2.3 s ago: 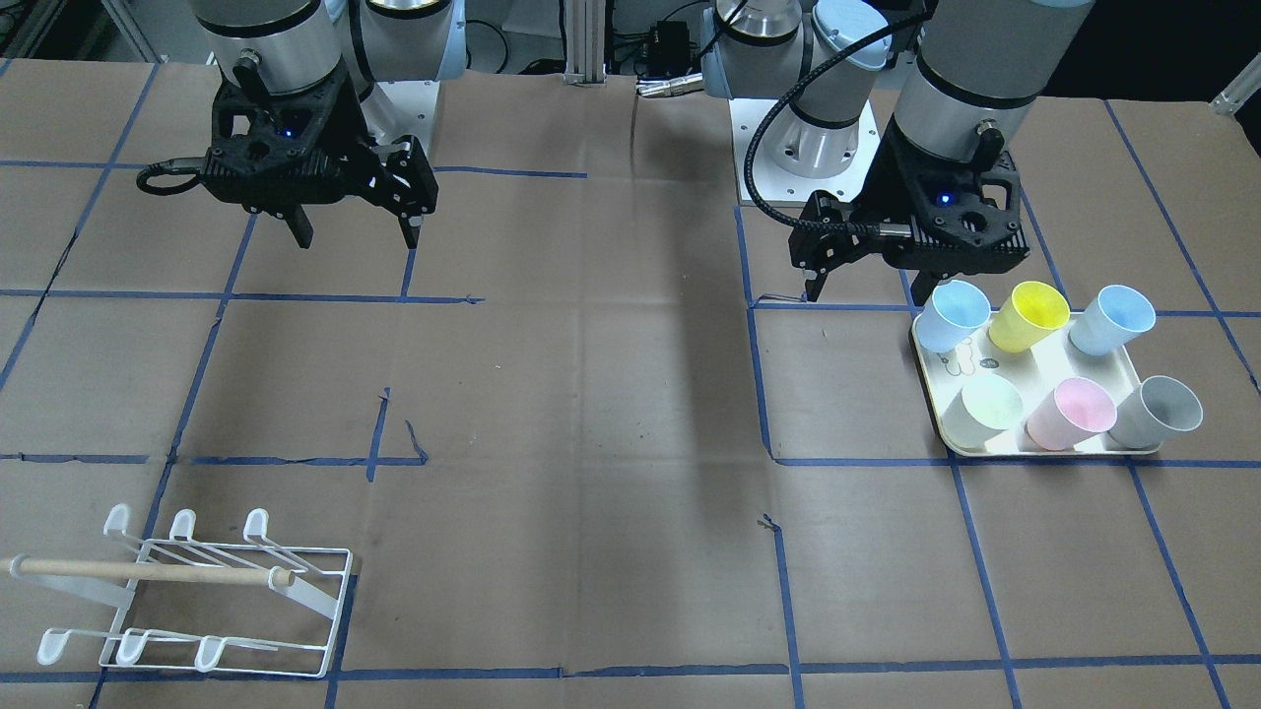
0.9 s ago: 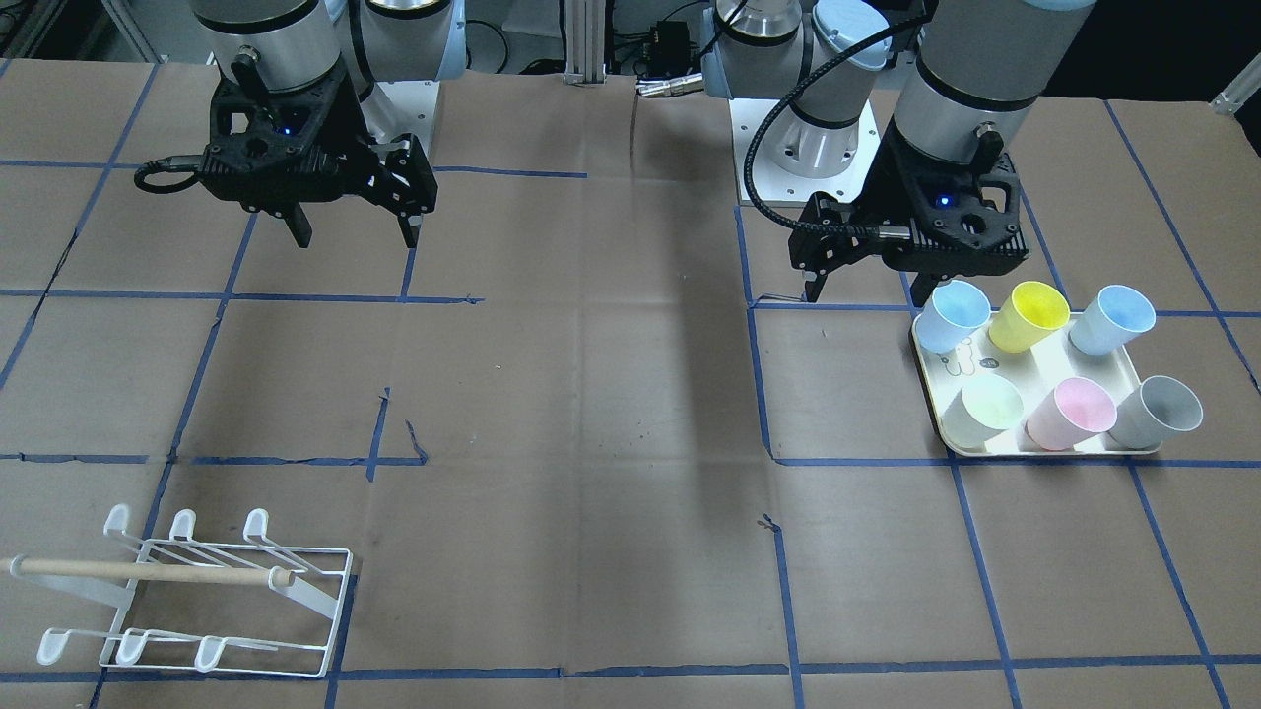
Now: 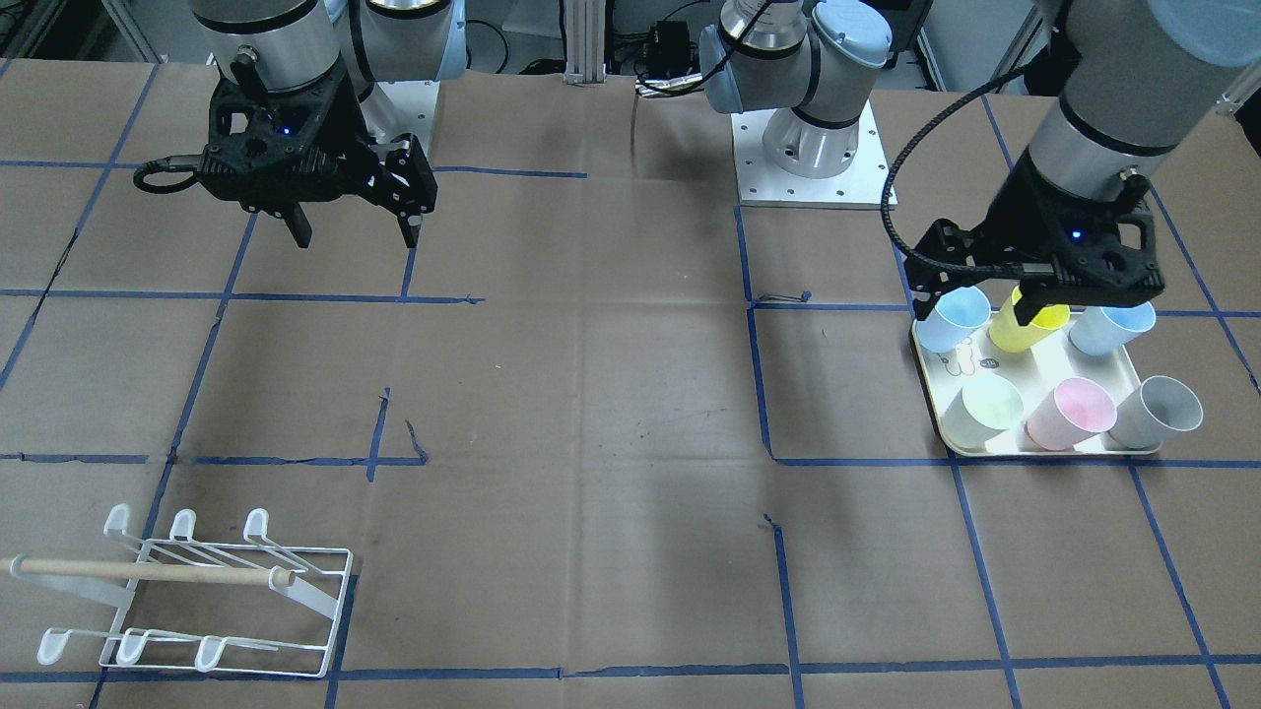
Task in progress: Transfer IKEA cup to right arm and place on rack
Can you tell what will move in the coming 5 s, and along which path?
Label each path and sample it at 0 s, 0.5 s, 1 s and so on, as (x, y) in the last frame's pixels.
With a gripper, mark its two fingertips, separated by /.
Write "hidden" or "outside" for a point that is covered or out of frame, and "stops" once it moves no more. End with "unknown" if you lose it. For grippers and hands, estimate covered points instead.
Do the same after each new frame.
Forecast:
pale whitish cup: (981, 410) (981, 410) (981, 410) (981, 410) (981, 410) (982, 410) (988, 411) (994, 411) (1024, 401) (1051, 408) (1055, 435)
robot's left gripper: (1014, 317)/(922, 313) (1096, 299)/(1011, 294) (1079, 327)/(1000, 322) (1039, 367)/(967, 363) (1008, 396)/(939, 392) (992, 400)/(927, 396) (979, 401)/(938, 399) (973, 397)/(971, 397) (1007, 380)/(1005, 380) (1069, 346)/(1067, 345) (1050, 385)/(1048, 384)
robot's right gripper: (410, 241)/(314, 241) (409, 241)/(312, 241) (404, 243)/(307, 241) (397, 301)/(306, 288) (437, 333)/(376, 330) (485, 296)/(465, 308) (503, 293)/(488, 303) (505, 279)/(490, 298) (500, 264)/(485, 293) (483, 259)/(470, 293) (471, 238)/(459, 284)

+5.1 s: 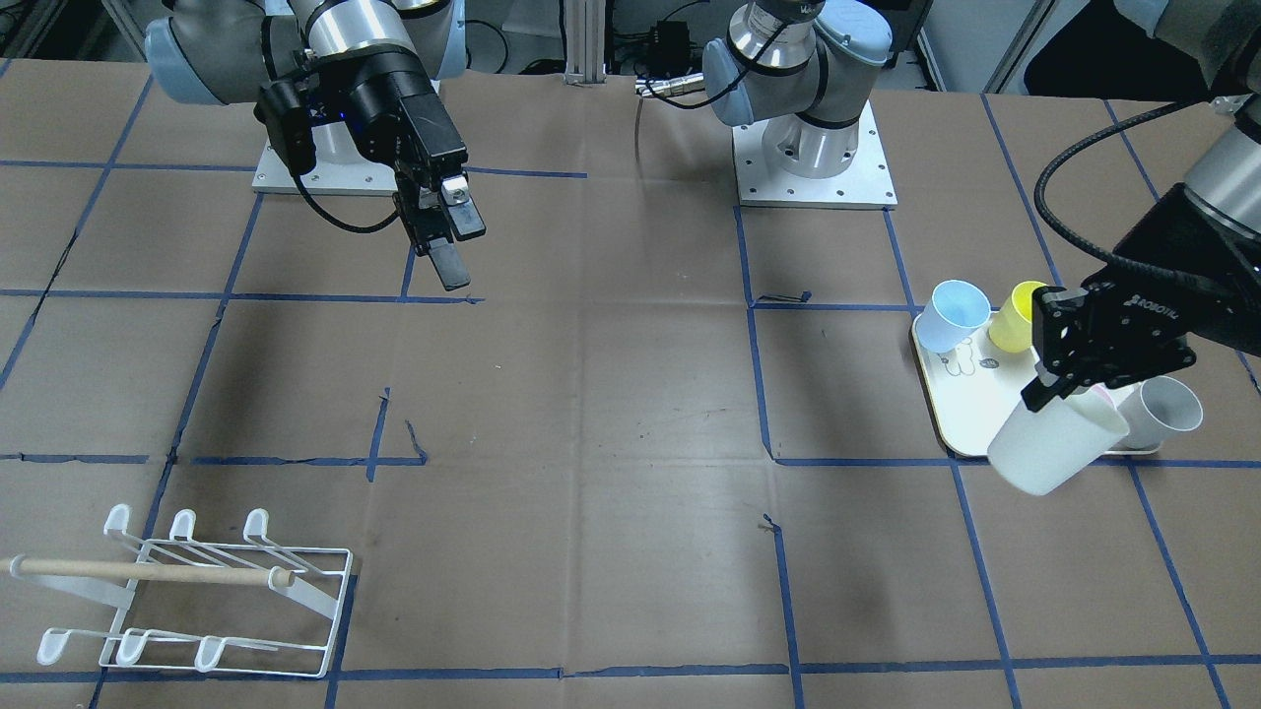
pale whitish cup: (1056, 441) (927, 449) (797, 458) (704, 438) (635, 399) (565, 361) stops
robot's left gripper: (1033, 402)/(1031, 401) (927, 453)/(925, 452) (790, 424)/(788, 422) (678, 388)/(677, 386) (617, 341)/(616, 339) (558, 319)/(557, 317) (550, 323)/(549, 321) (561, 326)/(560, 324) stops
robot's right gripper: (471, 240)/(459, 286) (469, 252)/(458, 293) (465, 254)/(454, 295) (475, 294)/(465, 323) (479, 332)/(480, 347) (530, 350)/(527, 363) (538, 353)/(535, 364) (535, 360)/(532, 368) (535, 366)/(532, 372) stops

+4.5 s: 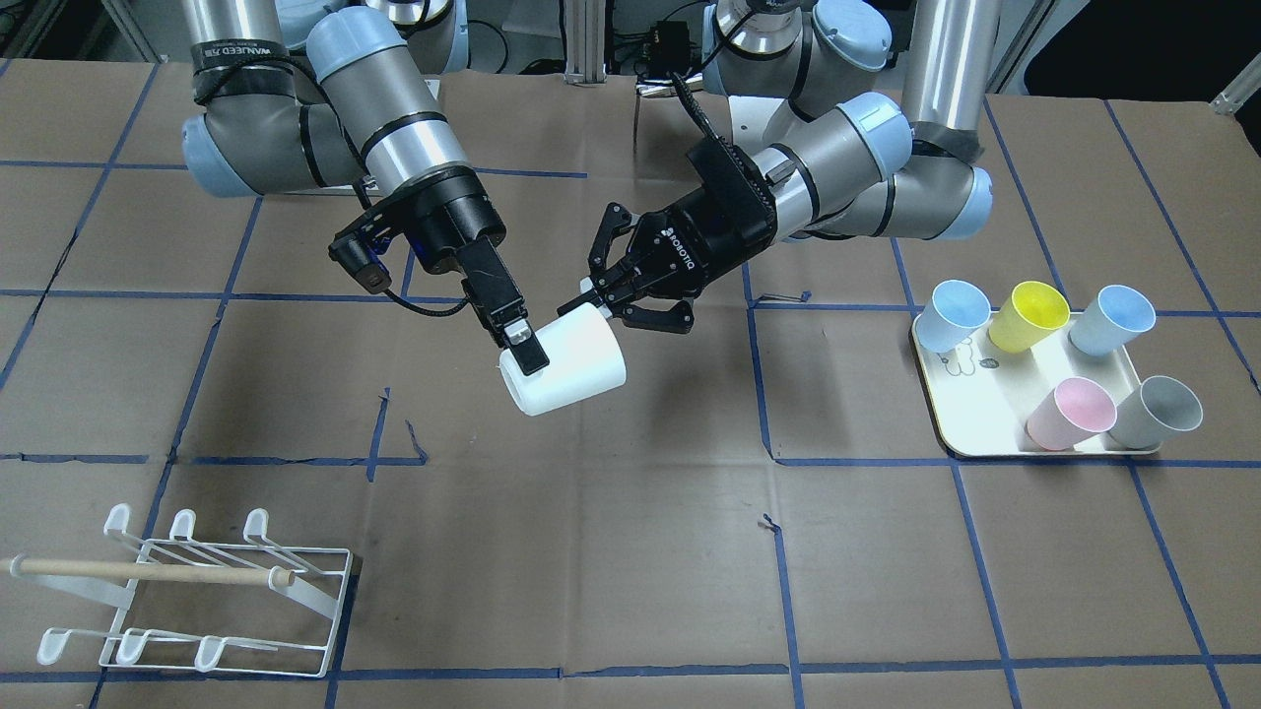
pale whitish cup: (564, 362) (564, 362) (564, 362) (564, 362) (564, 362) (564, 361) (565, 359) (556, 360) (443, 400) (331, 441) (224, 486)
robot's left gripper: (562, 323)/(561, 321) (562, 323)/(561, 321) (562, 323)/(561, 321) (562, 323)/(560, 321) (562, 323)/(561, 321) (562, 322)/(560, 320) (570, 338)/(557, 319) (639, 369)/(585, 292) (745, 373)/(684, 287) (827, 459)/(751, 377) (894, 438)/(809, 407)
robot's right gripper: (537, 369)/(535, 376) (539, 374)/(536, 381) (540, 378)/(537, 384) (550, 390)/(545, 394) (560, 389)/(554, 393) (563, 395)/(558, 397) (565, 394)/(560, 397) (566, 394)/(560, 397) (524, 414)/(520, 417) (392, 461)/(364, 473) (250, 510)/(170, 530)

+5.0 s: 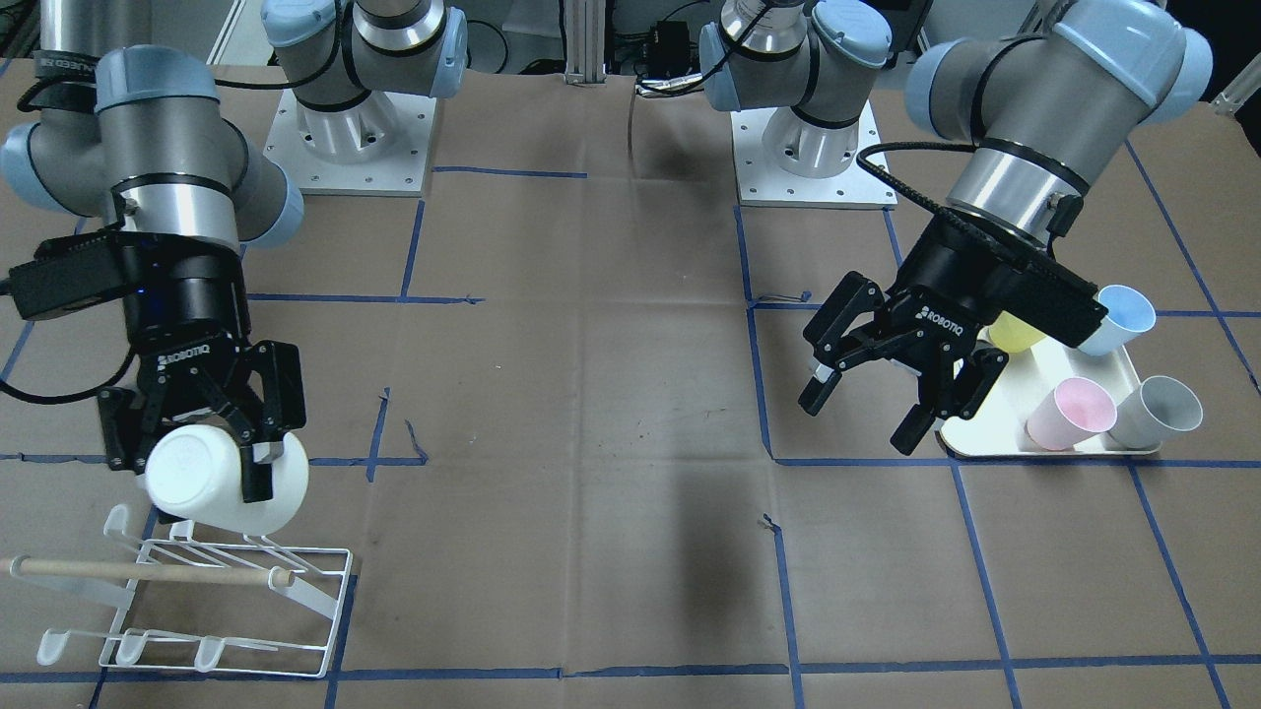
pale whitish cup: (227, 479) (191, 573) (155, 668) (177, 661) (205, 652) (230, 657) stops
robot's left gripper: (893, 448)/(808, 413) (905, 302)/(814, 296) (925, 263)/(830, 260) (928, 291)/(833, 290) (928, 287)/(832, 286) (924, 284)/(828, 283) (916, 283)/(820, 282) (920, 277)/(826, 274) (984, 242)/(902, 237) (1005, 245)/(932, 242) (987, 293)/(918, 293)
robot's right gripper: (262, 504)/(186, 524) (177, 632)/(82, 649) outside (220, 687)/(138, 703) (231, 672)/(152, 686) (238, 657)/(130, 676) (196, 619)/(68, 643) (207, 497)/(99, 527) (325, 376)/(273, 414) (422, 334)/(412, 368) (435, 326)/(429, 359)

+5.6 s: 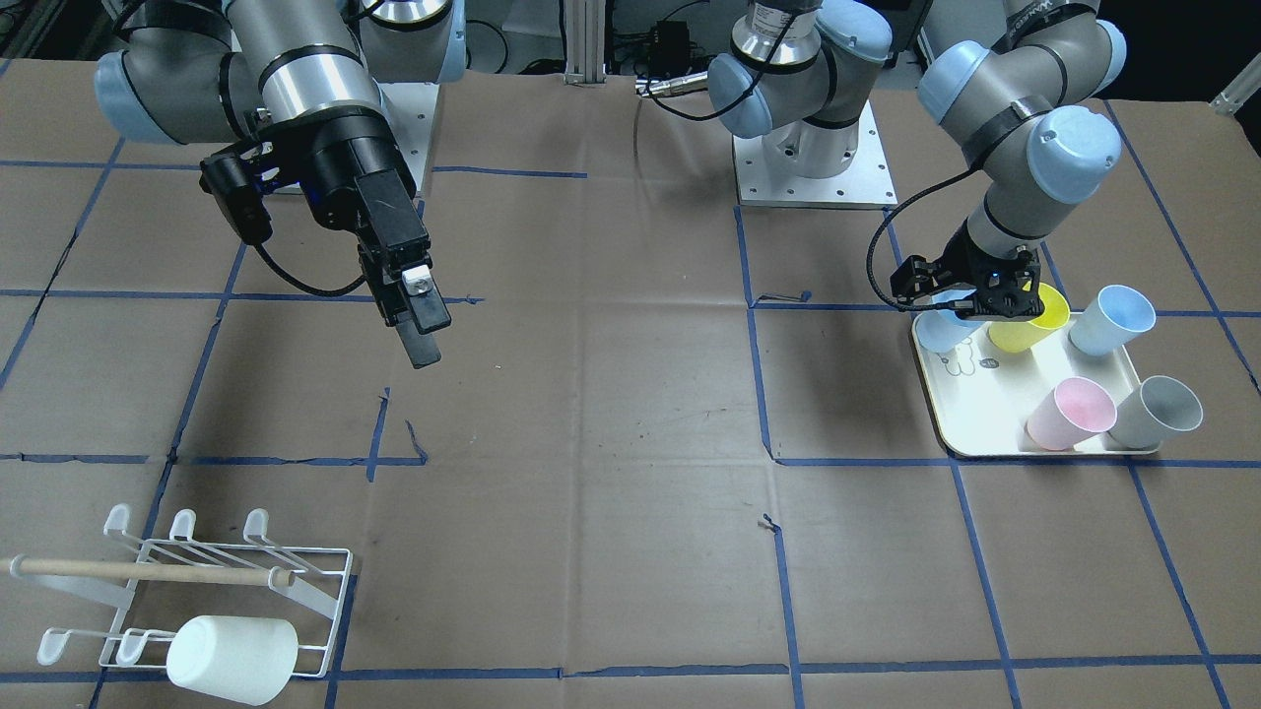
light blue cup: (952, 317) (962, 320) (973, 322) (983, 325) (979, 351) (974, 377) (937, 399) (815, 409) (694, 419) (623, 414) (593, 400)
robot's left gripper: (967, 307)/(903, 306) (968, 302)/(920, 304) (947, 305)/(942, 306) (961, 305)/(959, 305) (1019, 267)/(1017, 267) (1012, 313)/(1009, 312) (900, 361)/(897, 359) (747, 381)/(745, 378) (664, 388)/(662, 385) (606, 366)/(605, 363) (596, 358)/(595, 356)
robot's right gripper: (436, 330)/(430, 362) (436, 330)/(430, 362) (438, 334)/(432, 365) (439, 333)/(433, 364) (442, 331)/(435, 361) (464, 334)/(454, 357) (472, 337)/(464, 354) (470, 337)/(474, 349) (474, 331)/(482, 346) (508, 347)/(516, 354) (541, 367)/(542, 370)

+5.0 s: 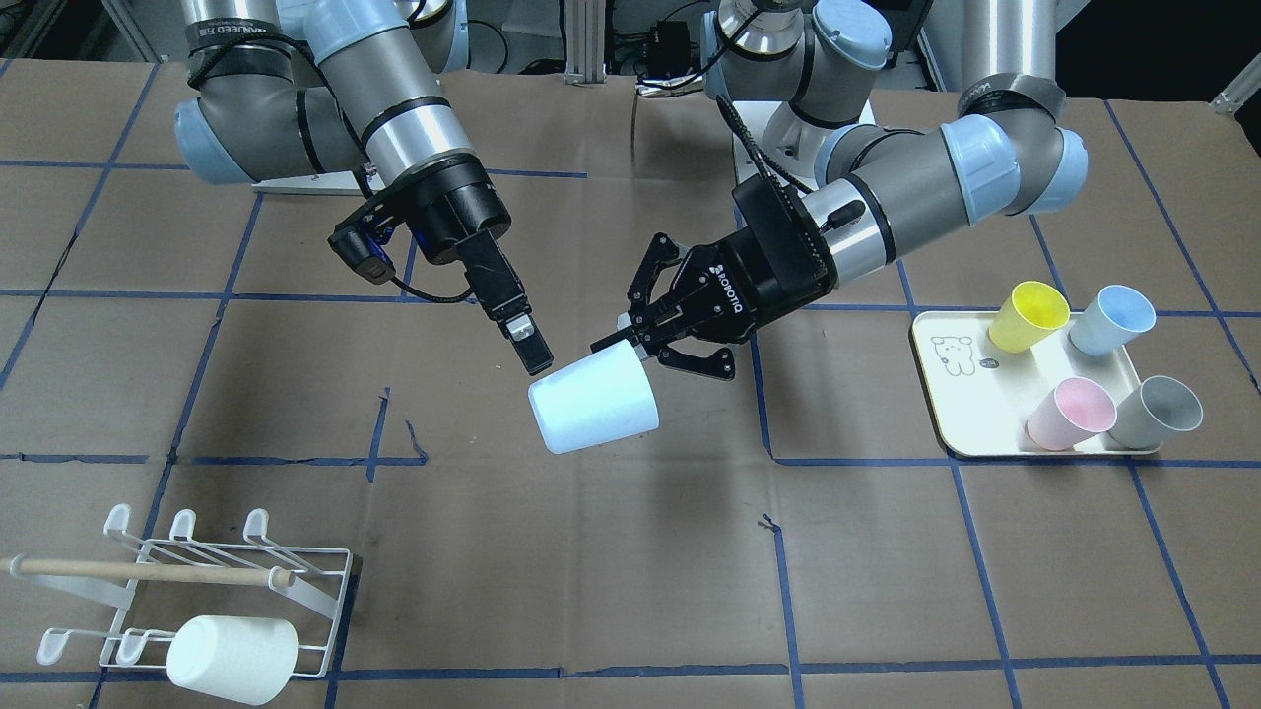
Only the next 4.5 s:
light blue cup: (593, 400) (596, 398) (597, 398) (597, 398) (597, 398) (598, 398) (599, 398) (549, 419) (499, 441) (448, 462)
robot's left gripper: (596, 359)/(595, 356) (596, 357)/(595, 355) (596, 357)/(595, 354) (596, 356)/(595, 353) (596, 356)/(595, 353) (597, 356)/(596, 353) (598, 358)/(594, 351) (612, 378)/(590, 334) (684, 408)/(630, 313) (801, 447)/(729, 359)
robot's right gripper: (540, 366)/(542, 369) (547, 386)/(547, 387) (555, 409)/(554, 408) (572, 418)/(568, 416) (579, 416)/(573, 414) (581, 416)/(576, 415) (584, 421)/(579, 420) (586, 420)/(580, 419) (574, 430)/(561, 433) (449, 480)/(421, 490)

